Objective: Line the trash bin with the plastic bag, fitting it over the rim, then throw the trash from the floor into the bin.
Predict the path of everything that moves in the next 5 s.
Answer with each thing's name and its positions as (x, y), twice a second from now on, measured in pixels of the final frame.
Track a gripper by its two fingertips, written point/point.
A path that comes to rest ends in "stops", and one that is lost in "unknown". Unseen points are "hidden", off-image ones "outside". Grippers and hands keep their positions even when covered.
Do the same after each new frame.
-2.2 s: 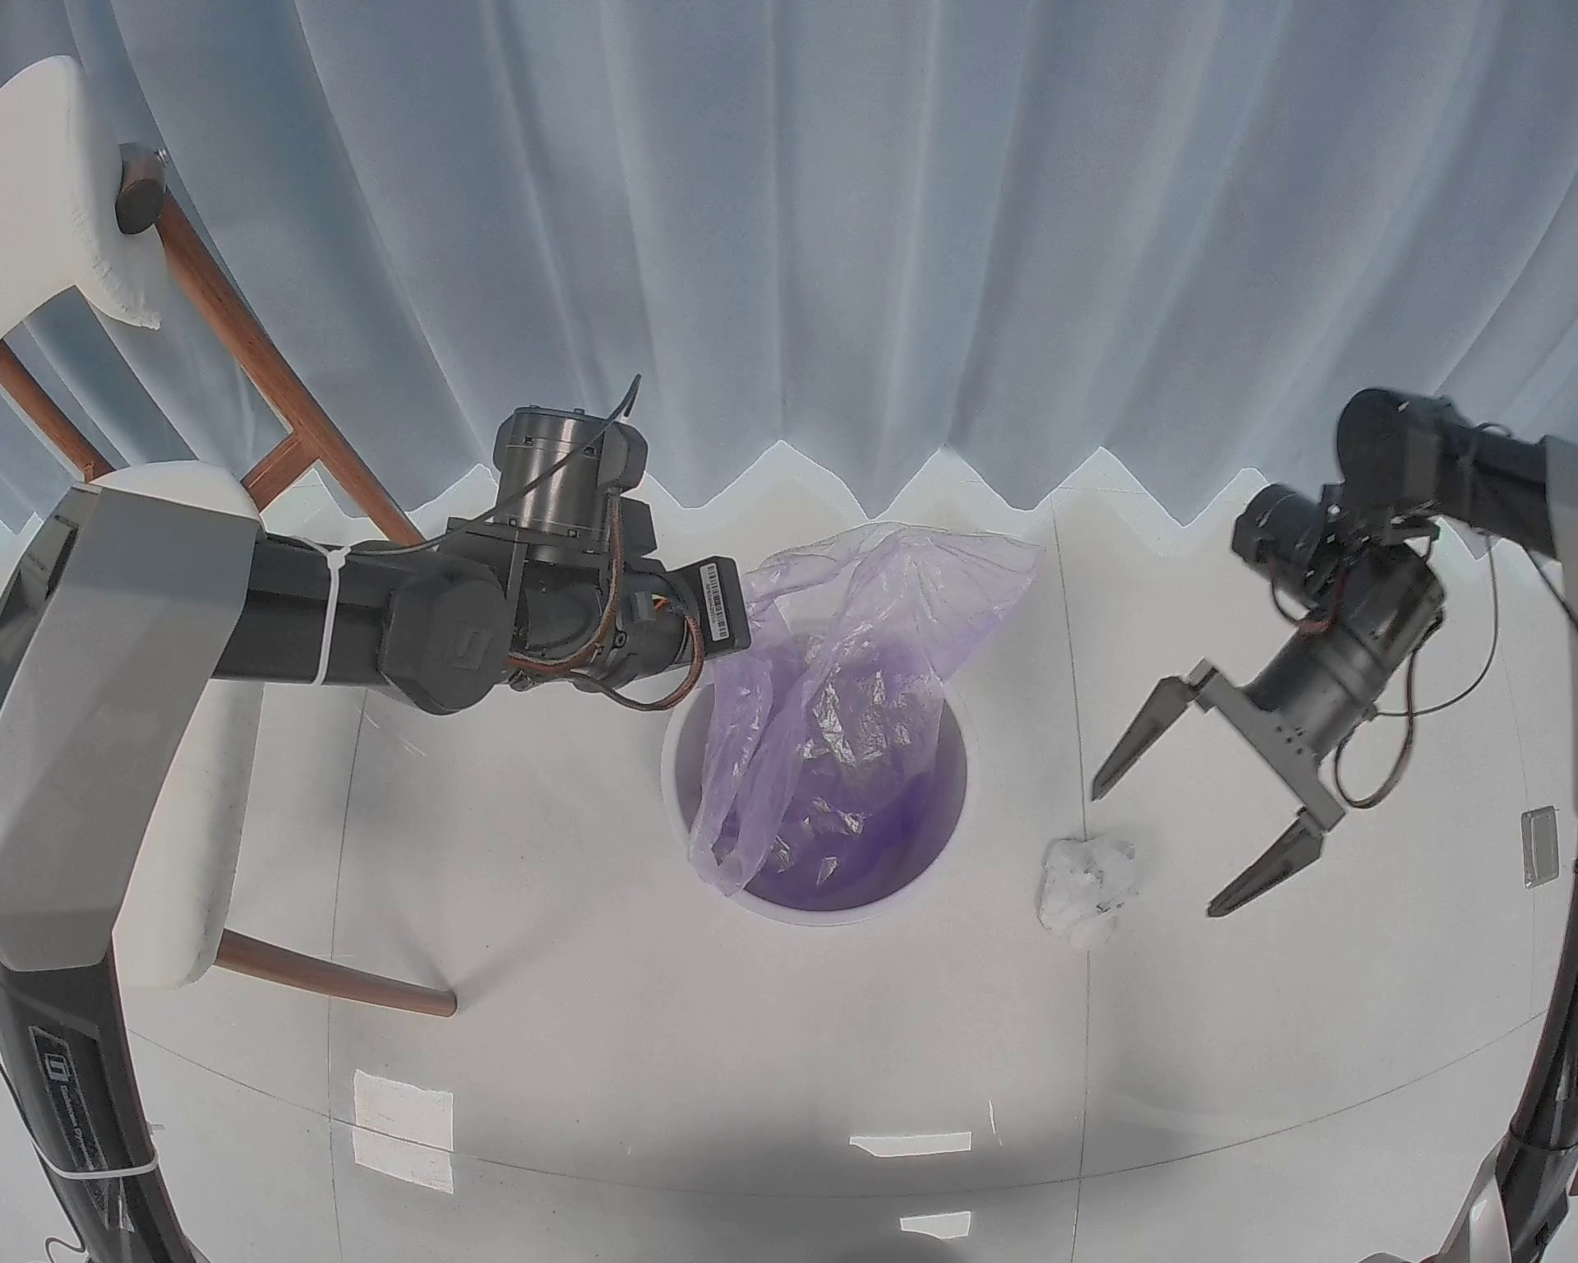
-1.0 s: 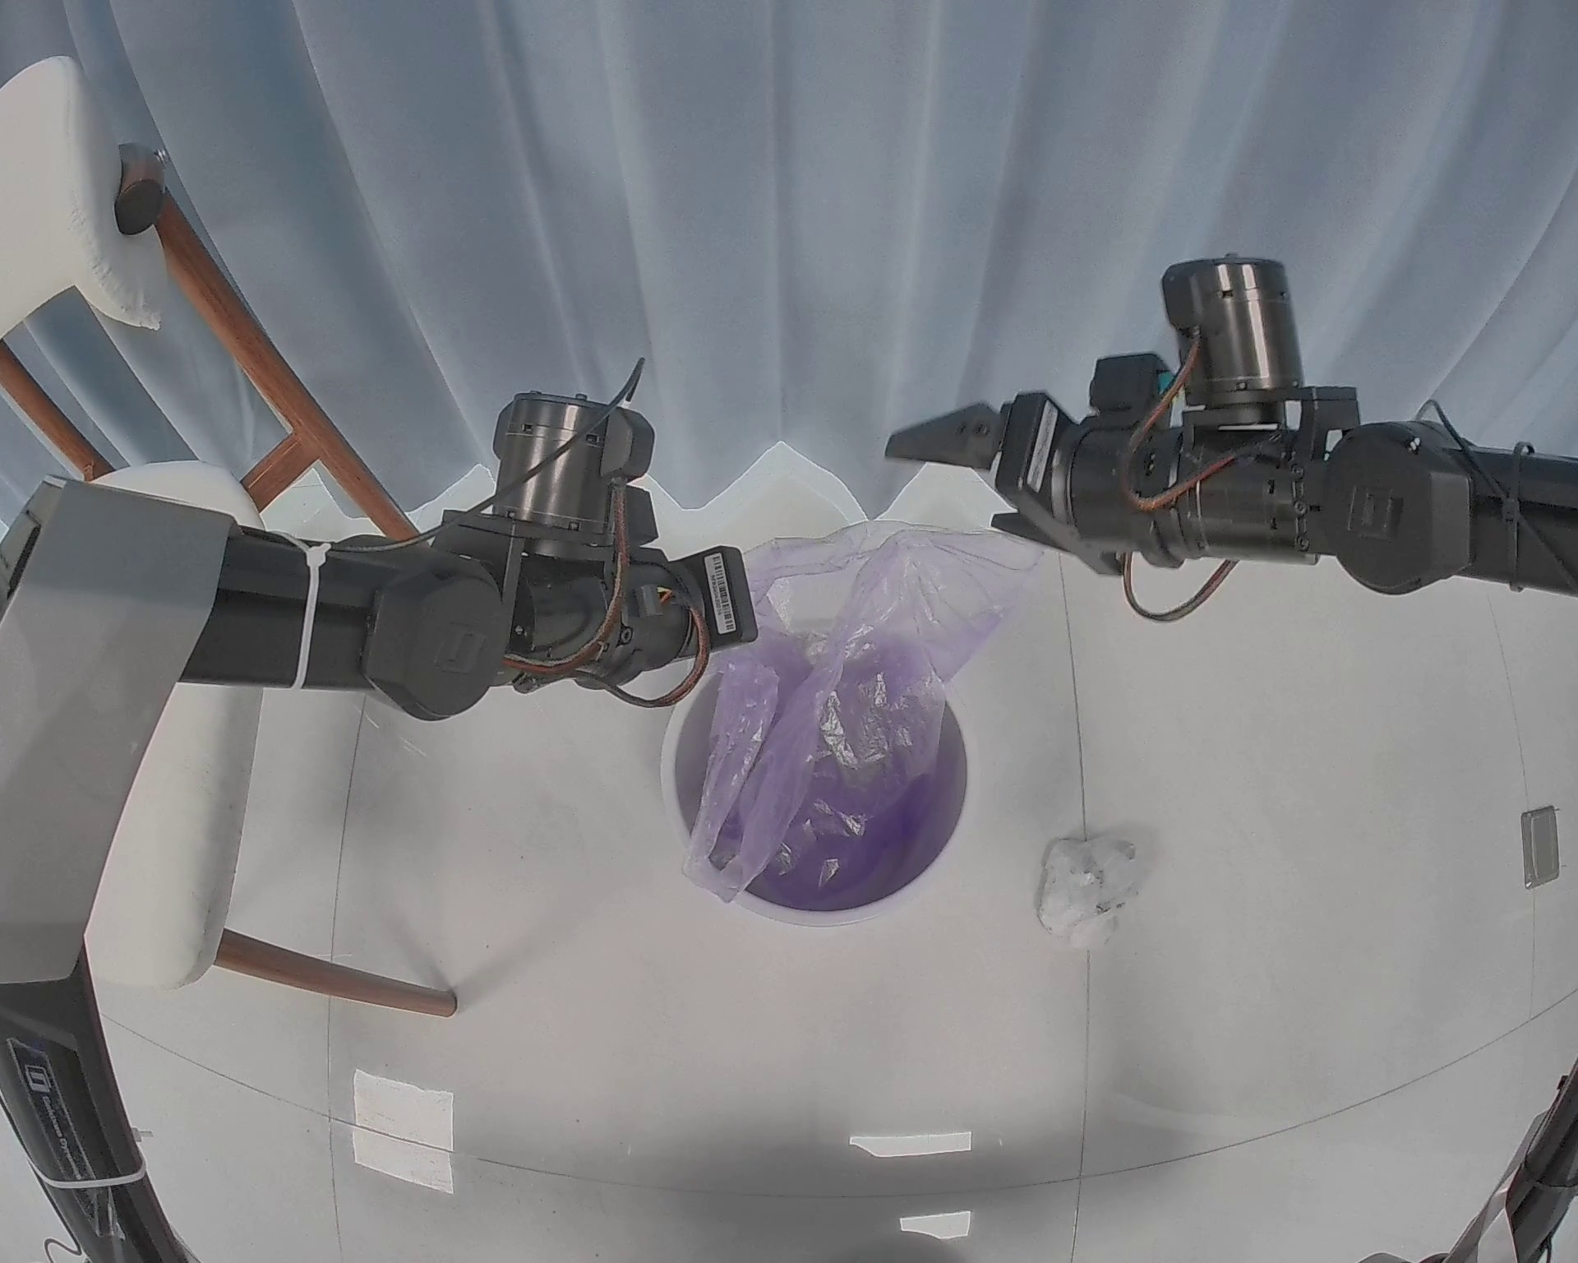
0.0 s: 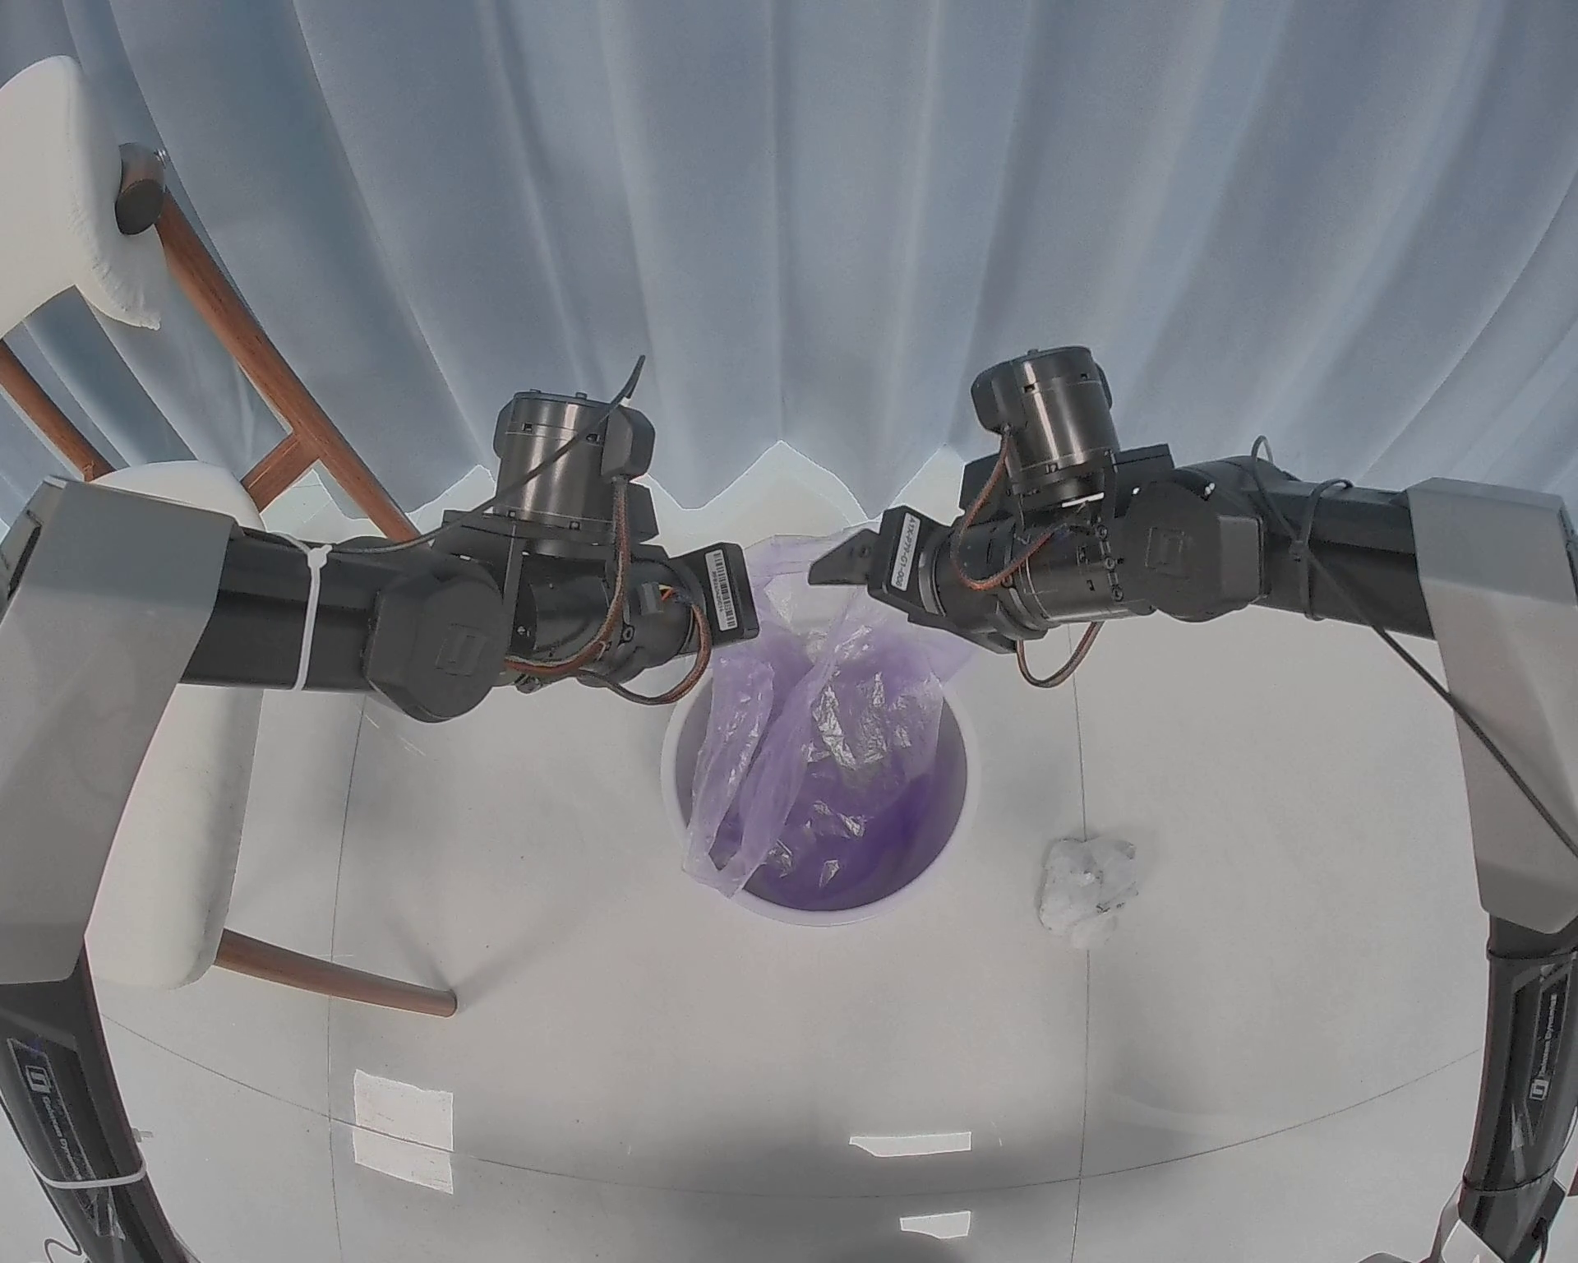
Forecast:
purple plastic bag: (836, 710) (833, 698) (838, 636) (839, 658) (832, 678) (836, 700) (839, 720) (841, 740) (839, 743) (854, 740) (856, 744)
robot's left gripper: (735, 608)/(741, 607) (690, 591)/(695, 589) (613, 570)/(618, 568) (603, 643)/(608, 641) (590, 678)/(595, 676) (602, 738)/(607, 736) (606, 771)/(611, 770) (619, 798)/(625, 798) (559, 818)/(654, 822) (508, 762)/(618, 767) (627, 527)/(739, 521)
robot's right gripper: (821, 583)/(916, 622) (915, 587)/(921, 590) (1070, 520)/(1075, 524) (1056, 600)/(1061, 603) (1043, 622)/(1048, 624) (1065, 706)/(1070, 708) (1078, 772)/(1083, 774) (1076, 770)/(1081, 771) (1084, 789)/(1098, 790) (1098, 733)/(1161, 748) (1125, 750)/(1181, 785)

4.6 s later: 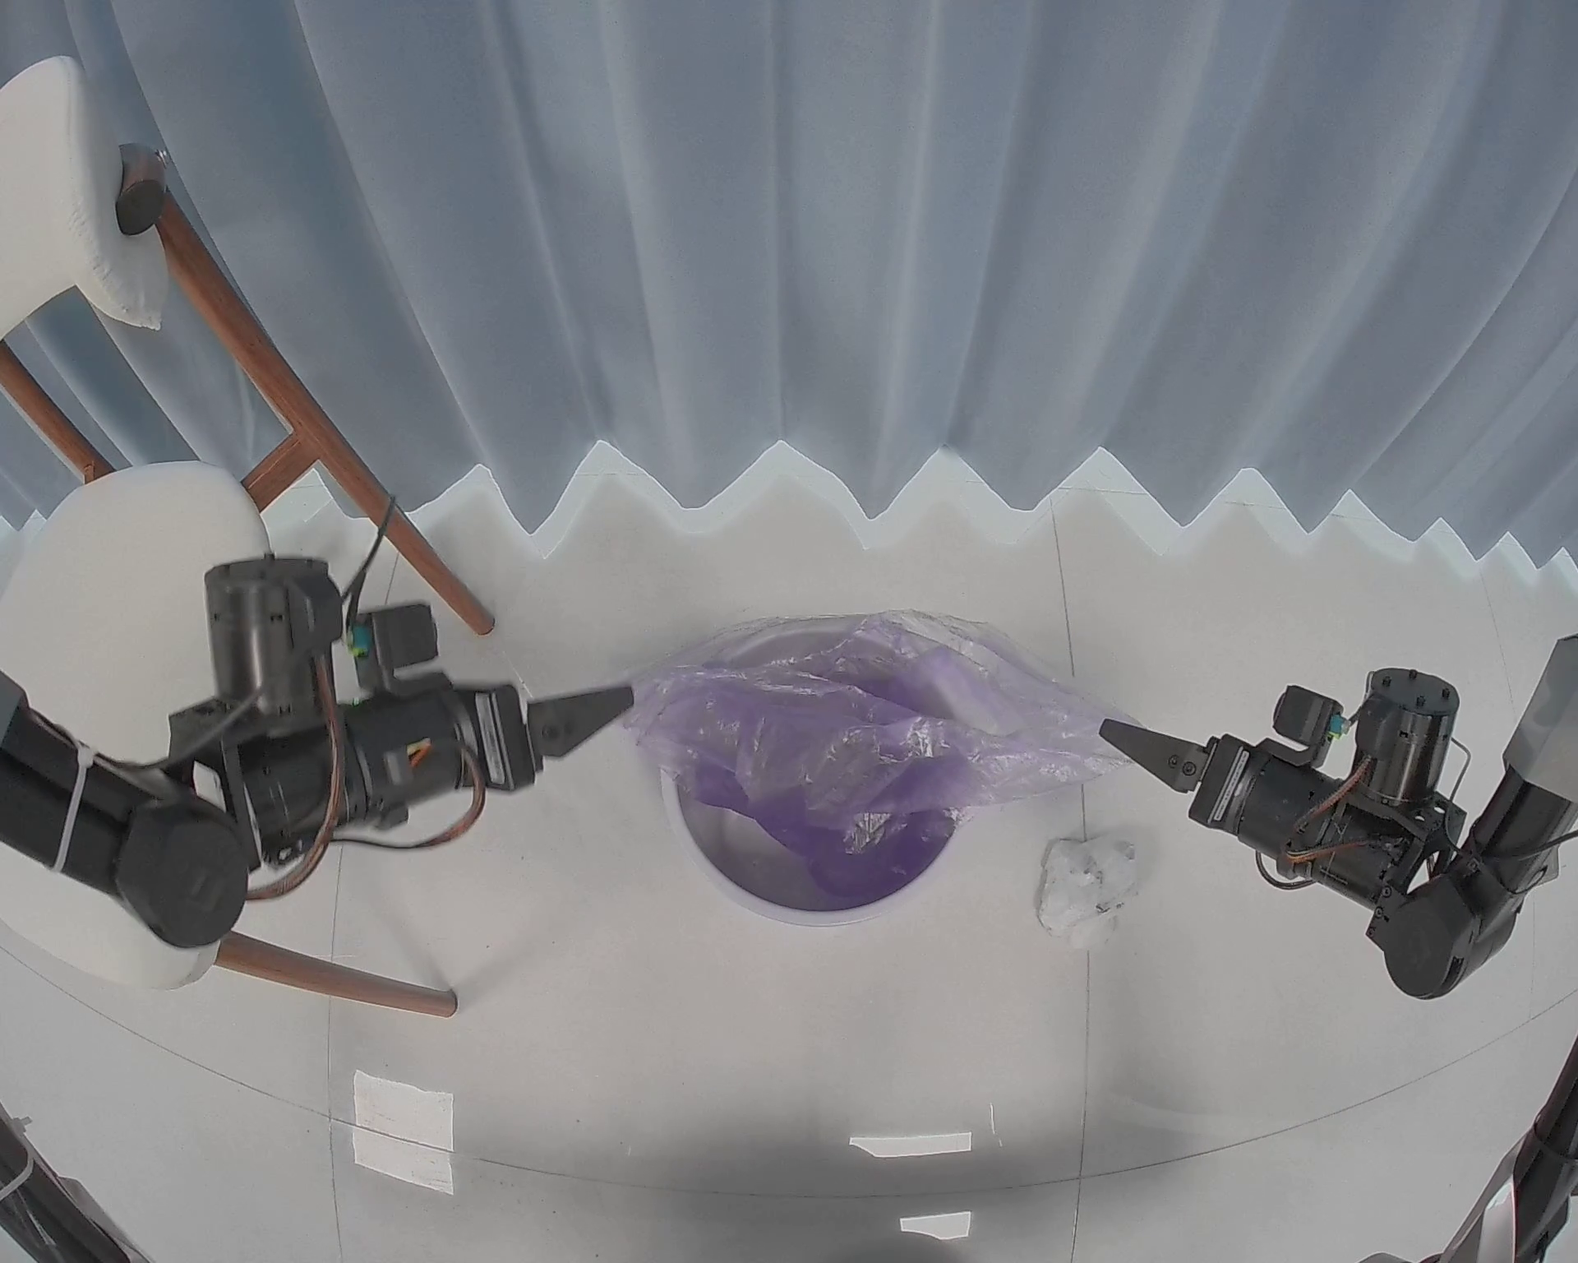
robot's left gripper: (517, 694)/(625, 696) (662, 562)/(774, 556) (657, 797)/(791, 765) (601, 1028)/(751, 1024) (579, 950)/(721, 1003) (638, 730)/(663, 877) (657, 583)/(635, 730) (713, 672)/(686, 803) (714, 810)/(711, 824) (638, 958)/(635, 964) (591, 1025)/(588, 1032)
robot's right gripper: (1110, 734)/(1171, 755) (1118, 758)/(1175, 792) (1095, 779)/(1154, 812) (1086, 792)/(1146, 819) (1075, 811)/(1136, 834) (1061, 828)/(1126, 848) (1055, 838)/(1123, 858) (1054, 839)/(1123, 858) (1051, 841)/(1120, 860) (1051, 842)/(1119, 860) (1070, 844)/(1137, 864)

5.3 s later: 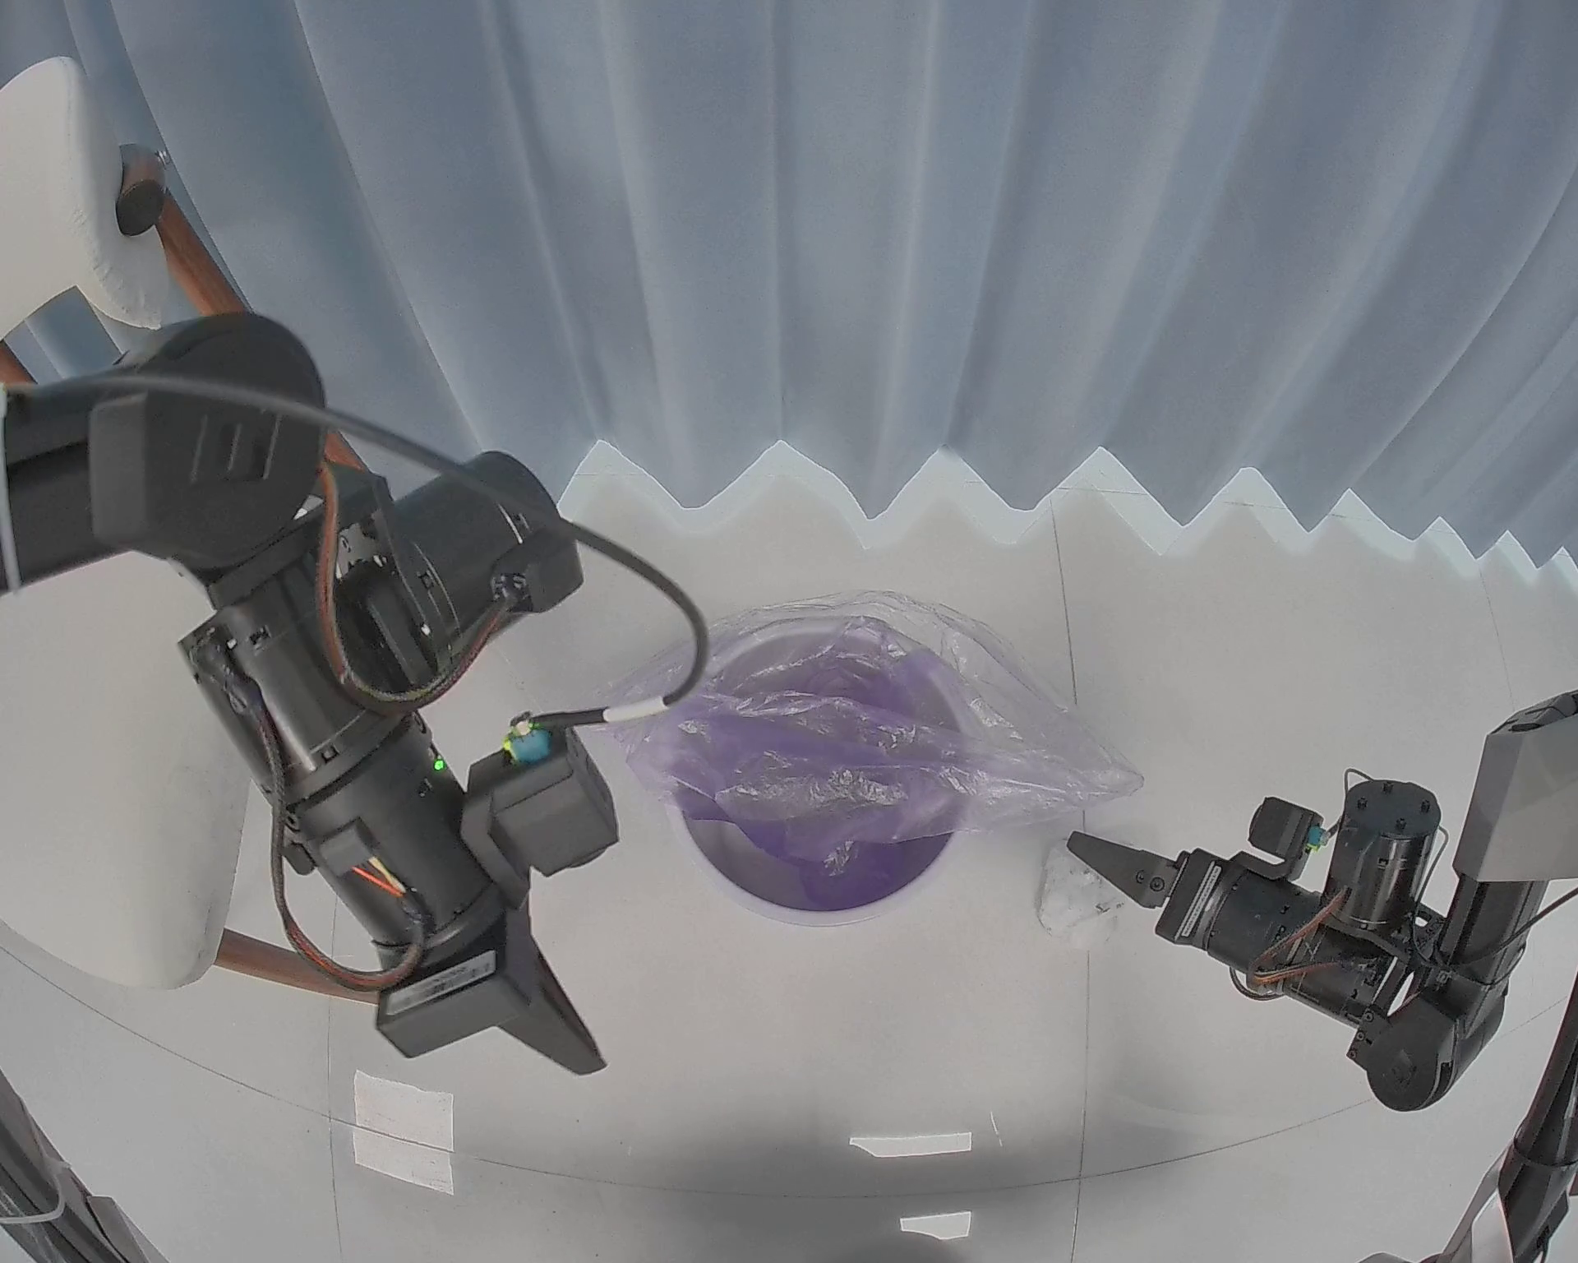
purple plastic bag: (853, 740) (853, 740) (853, 740) (856, 743) (872, 825) (874, 925) (874, 952) (880, 963) (885, 969) (889, 976) (898, 975)
white round trash bin: (819, 775) (819, 775) (819, 775) (820, 775) (838, 834) (848, 918) (851, 945) (858, 956) (863, 962) (867, 968) (874, 971)
robot's left gripper: (587, 1059)/(588, 1067) (700, 963)/(709, 964) (738, 840)/(815, 767) (728, 806)/(829, 699) (714, 945)/(730, 933) (690, 1023)/(710, 1014) (695, 1031)/(714, 1023) (698, 1034)/(718, 1027) (701, 1034)/(720, 1027) (708, 1037)/(728, 1031) (719, 1050)/(739, 1044)
robot's right gripper: (1078, 849)/(1144, 868) (1086, 833)/(1150, 856) (1111, 817)/(1176, 848) (1123, 820)/(1189, 852) (1126, 824)/(1193, 853) (1118, 824)/(1186, 853) (1114, 831)/(1190, 842) (1027, 916)/(1113, 872) (979, 940)/(1064, 888) (941, 937)/(1024, 888) (967, 921)/(978, 914)

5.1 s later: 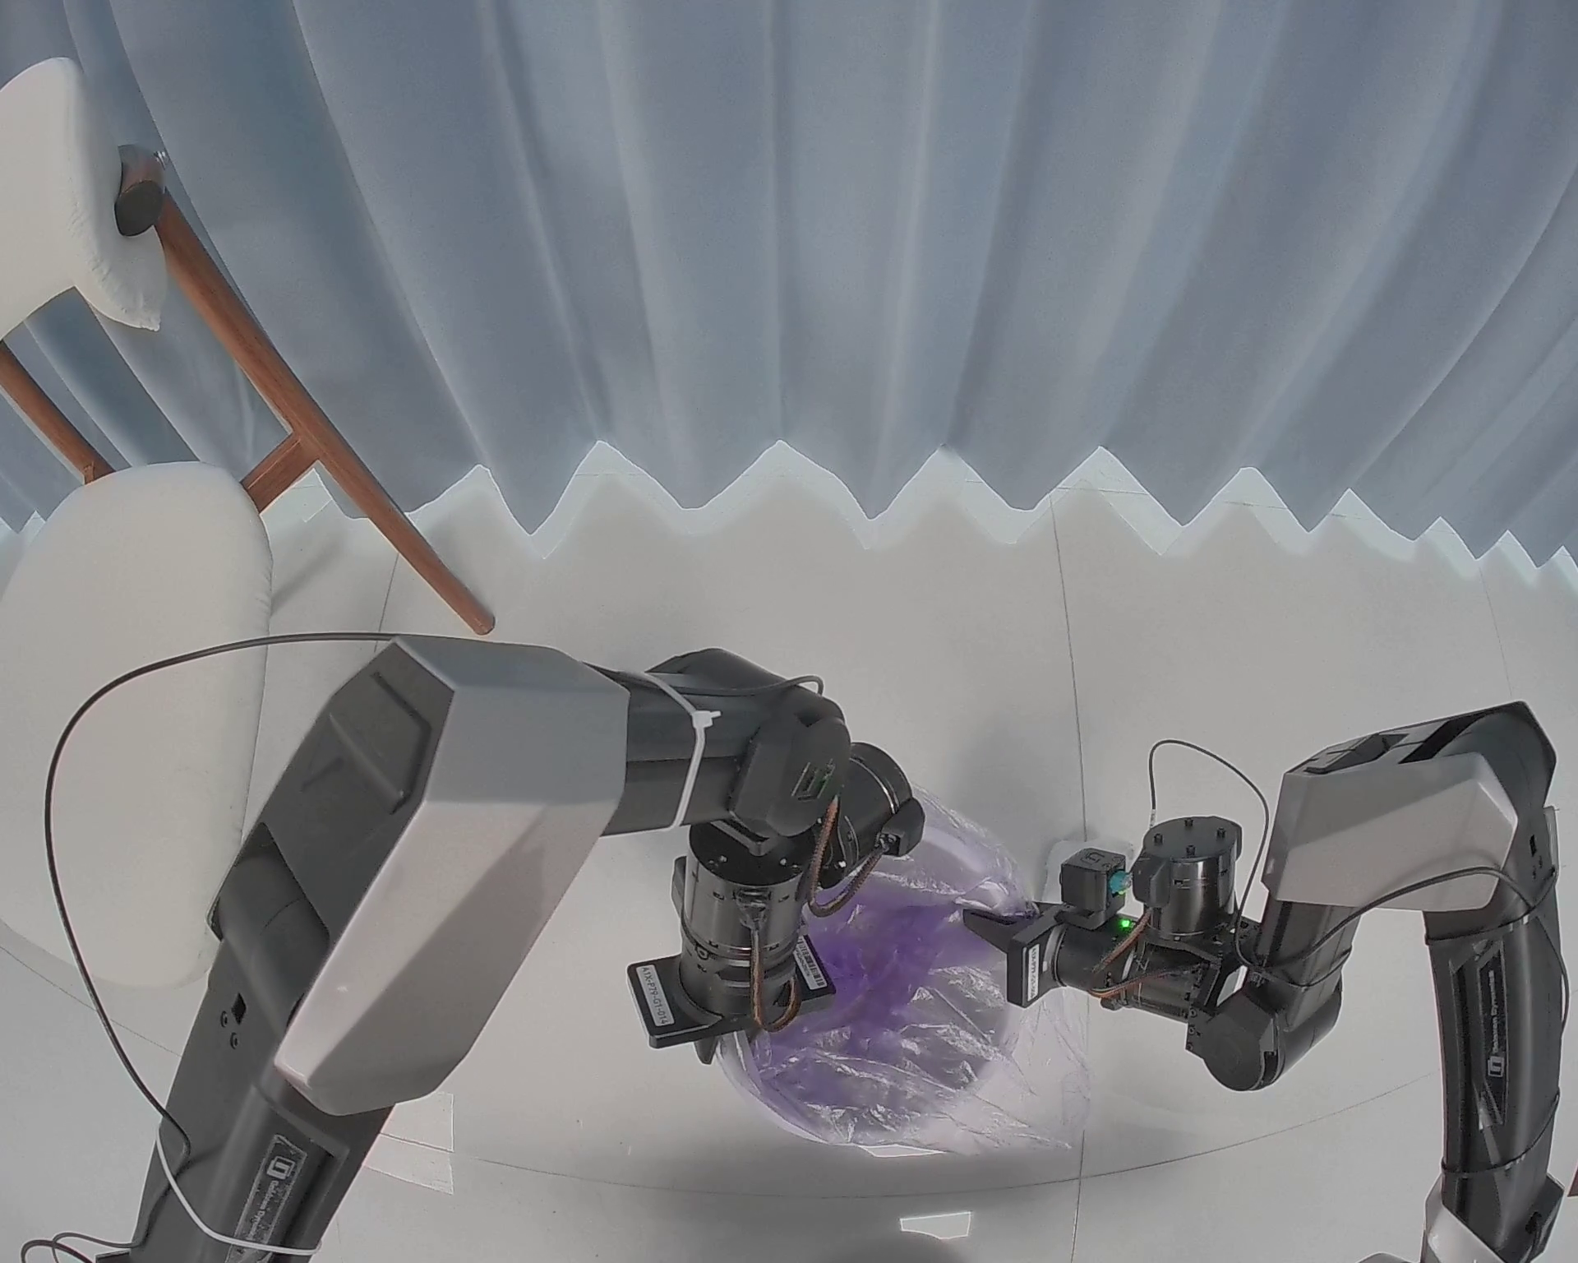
purple plastic bag: (900, 974) (942, 982) (974, 962) (971, 945) (979, 935) stops
white round trash bin: (875, 972) (890, 992) (939, 972) (962, 942) stops
robot's left gripper: (715, 1053)/(736, 1048) (667, 1044)/(818, 1012) (633, 1064)/(837, 1038) (495, 1108)/(752, 1094) (594, 1044)/(834, 1011) (671, 1141)/(859, 1132) (602, 1167)/(803, 1164) (673, 923)/(906, 820) (834, 714)/(1016, 575) (696, 925)/(893, 889) (737, 884)/(915, 843)
robot's right gripper: (968, 919)/(979, 913) (1000, 917)/(1012, 909) (1039, 891)/(1052, 885) (1054, 868)/(1067, 861) (1058, 860)/(1070, 853) (1080, 855)/(1092, 849) (1082, 862)/(1094, 856) (1087, 872)/(1099, 867) stops

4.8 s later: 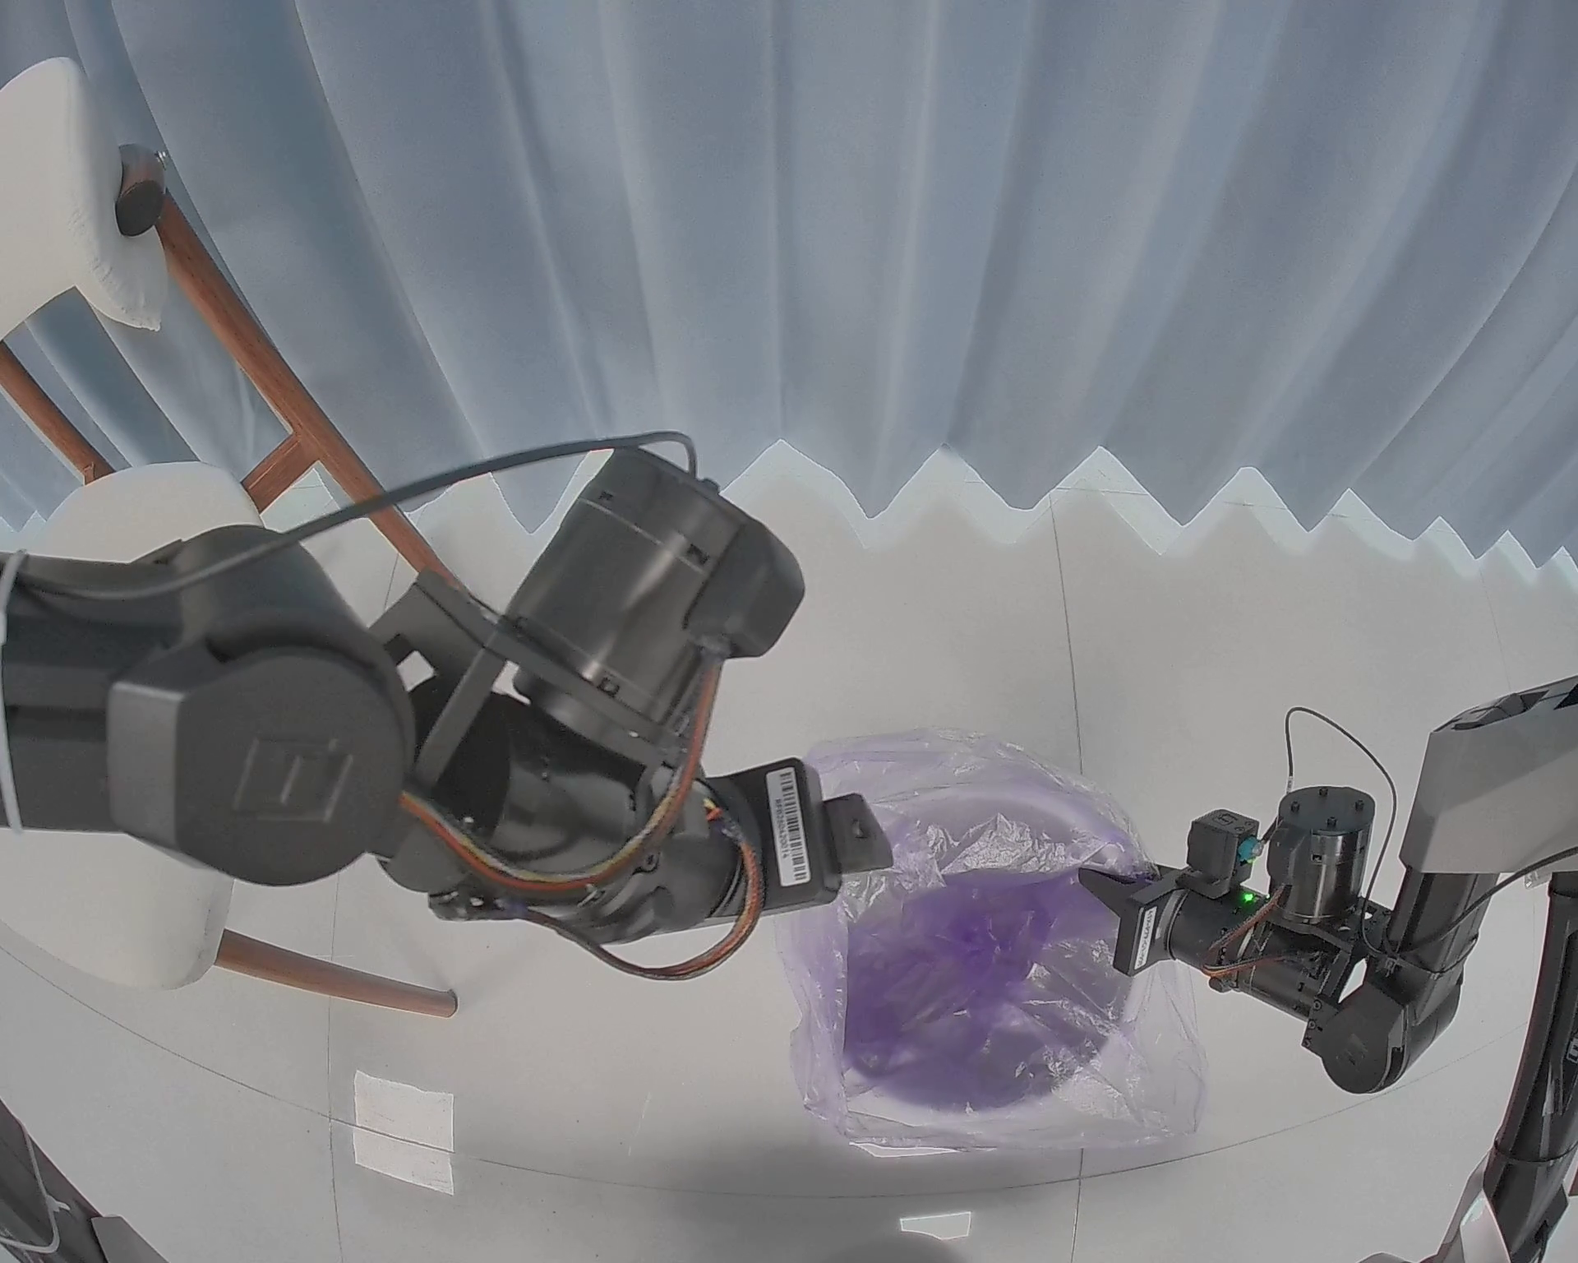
purple plastic bag: (986, 950) (981, 935) (967, 856) (972, 822) (977, 788) (983, 759) (991, 733) stops
white round trash bin: (974, 945) (971, 928) (971, 844) (970, 812) (969, 780) (978, 754) (994, 733) stops
robot's left gripper: (692, 899)/(879, 859) (792, 883)/(827, 876) (700, 793)/(708, 790) (673, 666)/(680, 662) (727, 759)/(734, 757) (671, 787)/(678, 785) (572, 798)/(729, 754) (728, 788)/(895, 668) (898, 754)/(1043, 614) (912, 882)/(1075, 759) (898, 875)/(1049, 763)
robot's right gripper: (1087, 876)/(1099, 871) (1092, 865)/(1105, 861) (1106, 813)/(1116, 816) (1098, 801)/(1107, 804) (1112, 729)/(1120, 733) (1135, 696)/(1144, 702) (1147, 680)/(1156, 689) (1148, 674)/(1156, 683) (1148, 679)/(1157, 688) stops

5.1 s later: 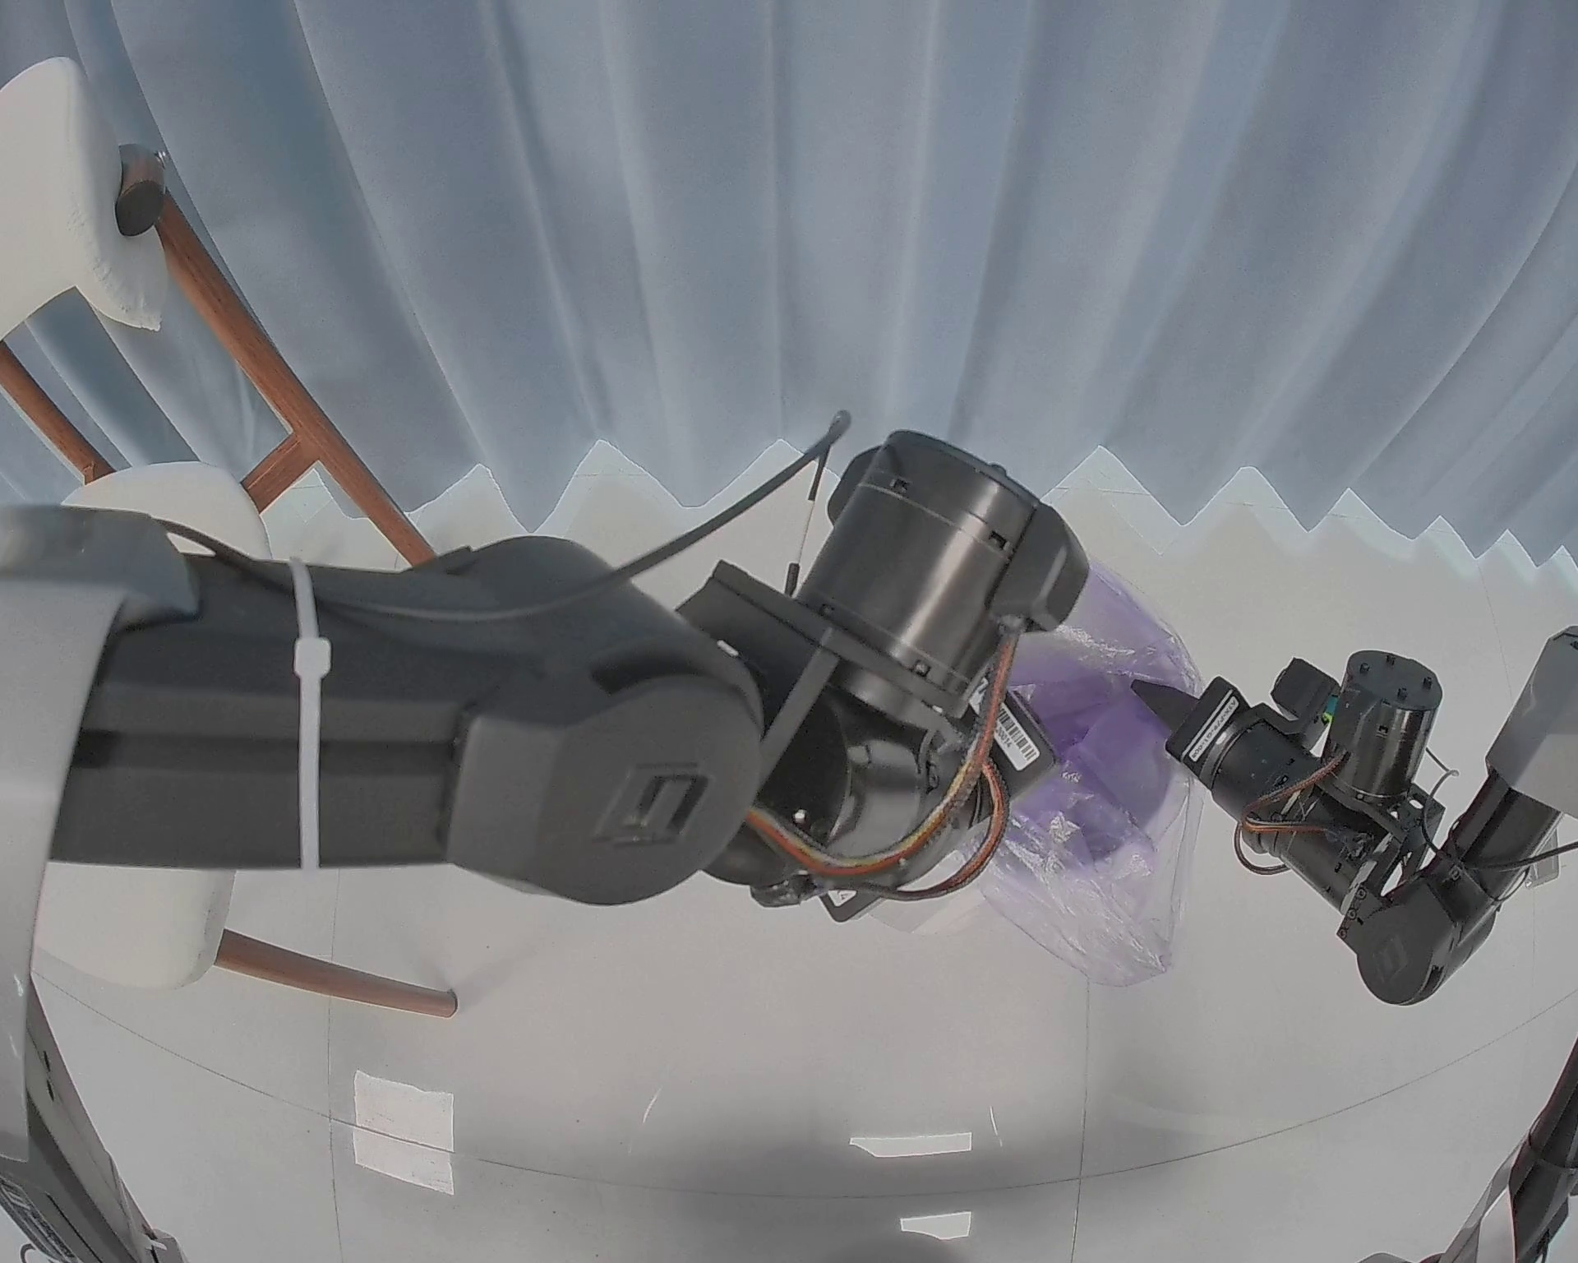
purple plastic bag: (994, 735) (988, 739) (974, 742) (976, 733) (972, 753) (951, 794) (929, 829) (906, 841) stops
white round trash bin: (991, 733) (989, 727) (993, 712) (998, 700) (991, 706) (964, 747) (935, 783) (906, 798) stops
robot's left gripper: (915, 845)/(1035, 751) (971, 893)/(980, 888) (801, 940)/(809, 937) (803, 989)/(906, 954) (656, 1066)/(858, 1027) (529, 734)/(670, 601) (414, 676)/(534, 559) (414, 674)/(541, 579) (418, 689)/(547, 598) (422, 692)/(551, 603) (387, 648)/(513, 561)
robot's right gripper: (1141, 687)/(1149, 696) (1136, 677)/(1145, 686) (1148, 662)/(1155, 673) (1158, 654)/(1165, 666) (1150, 645)/(1157, 656) (1103, 666)/(1113, 671) (1062, 701)/(1073, 702) (1011, 716)/(1021, 715) (951, 744)/(1024, 740) (1025, 711)/(1098, 707) (1170, 734)/(1239, 733)

